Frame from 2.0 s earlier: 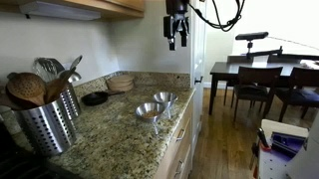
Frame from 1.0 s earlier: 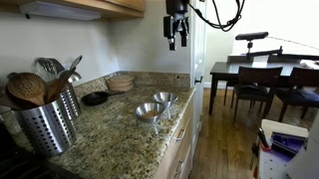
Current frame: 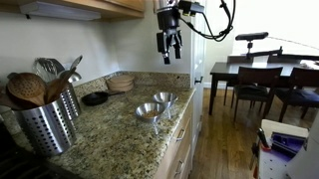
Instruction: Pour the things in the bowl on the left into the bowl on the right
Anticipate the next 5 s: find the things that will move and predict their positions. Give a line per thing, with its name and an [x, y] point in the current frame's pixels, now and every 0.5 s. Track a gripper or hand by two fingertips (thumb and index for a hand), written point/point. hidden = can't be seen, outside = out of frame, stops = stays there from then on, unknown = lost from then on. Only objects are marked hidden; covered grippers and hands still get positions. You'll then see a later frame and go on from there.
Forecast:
gripper: [177, 58]/[168, 63] [168, 70]/[158, 77] [156, 82]/[146, 90] [147, 92]/[137, 102] [147, 99]/[137, 110] [148, 105]/[136, 116] [148, 110]/[136, 121] [149, 108]/[138, 120] [151, 110]/[139, 122] [152, 114]/[140, 126] [151, 116]/[143, 125]

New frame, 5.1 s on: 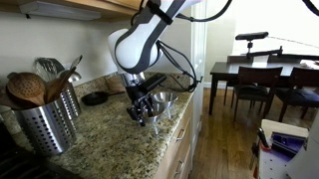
human hand on the right: outside outside [215, 62]/[214, 65] [223, 58]/[222, 60] [244, 42]/[245, 43] [241, 24]/[242, 23] [238, 22]/[240, 20] [239, 21]/[240, 19] [238, 21]/[240, 20] [237, 22]/[238, 20] [238, 34]/[239, 34]
human hand on the left: outside outside [228, 49]/[229, 52] [237, 31]/[239, 32] [237, 26]/[239, 25] [240, 24]/[241, 23] [237, 23]/[239, 21] [238, 22]/[239, 20] outside outside [241, 23]/[243, 22]
gripper: [151, 117]/[143, 125] [148, 119]/[145, 122] [146, 117]/[144, 119] [145, 113]/[143, 115] [142, 107]/[140, 109] [141, 105]/[139, 107] [143, 113]/[141, 115] [146, 111]/[140, 117] [148, 106]/[138, 118] [148, 106]/[138, 119] [149, 109]/[140, 122]

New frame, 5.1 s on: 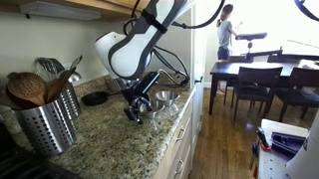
steel bowl with kibble: [150, 109] [150, 109] [150, 109] [149, 106] [145, 101] [144, 97] [147, 96] [148, 92] [153, 91] stops
human hand on the right: [238, 37]/[240, 37] [238, 38]/[239, 39] [228, 49]/[228, 51] [219, 60]/[217, 63] [219, 62]/[219, 64] [227, 53]/[227, 55] [233, 41]/[235, 42] [237, 43]/[238, 44] [226, 46]/[224, 48] [227, 49]/[225, 52] [228, 52]/[227, 55]
human hand on the left: [241, 23]/[243, 22] outside outside outside outside [226, 38]/[228, 38] [235, 27]/[237, 25] [241, 27]/[242, 26] [231, 30]/[233, 29] outside outside
gripper: [149, 111]/[141, 123] [147, 115]/[144, 120] [145, 115]/[144, 116] [143, 114]/[143, 115] [138, 105]/[137, 106] [135, 104]/[134, 105] [139, 101]/[138, 102] [140, 96]/[139, 97] [145, 95]/[144, 95] stops

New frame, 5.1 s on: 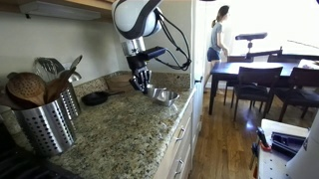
steel bowl with kibble: [154, 92] [153, 93] [152, 94] [151, 93] [150, 90] [147, 88] [145, 88] [146, 89] [147, 90] [149, 91] [151, 91]
human hand on the right: [228, 53]/[227, 56] [235, 53]/[234, 56] [243, 54]/[241, 57] [248, 51]/[247, 54] [261, 49]/[263, 51] [290, 41]/[291, 42] [314, 27]/[316, 28] outside outside outside outside
gripper: [146, 93]/[145, 94] [145, 93]/[144, 93] [145, 97]/[144, 97] [144, 95]/[143, 95] [144, 91]/[143, 92] [139, 88]/[138, 88] [136, 89]/[135, 89] [136, 90]/[135, 90] [138, 89]/[137, 89] [140, 91]/[139, 91] [142, 90]/[141, 90]

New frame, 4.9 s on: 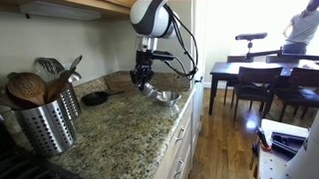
human hand on the right: outside outside outside outside outside [300, 52]/[299, 54] [301, 54]/[300, 56] outside outside outside [306, 55]/[305, 58]

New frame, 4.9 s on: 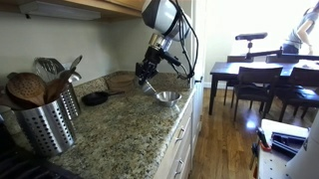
steel bowl with kibble: [149, 88] [150, 87] [156, 88] [156, 88] [155, 87] [153, 85] [152, 86] [151, 86] [151, 86] [151, 87] [153, 88]
human hand on the right: [312, 53]/[311, 56] [293, 61]/[291, 63] [306, 57]/[306, 59] stops
gripper: [141, 85]/[140, 85] [143, 85]/[142, 85] [148, 85]/[147, 85] [148, 84]/[148, 84] [149, 84]/[148, 84] [147, 81]/[146, 81] [145, 82]/[145, 81] [145, 82]/[144, 81] [144, 81]/[143, 81] [144, 82]/[144, 82] [146, 84]/[145, 83]

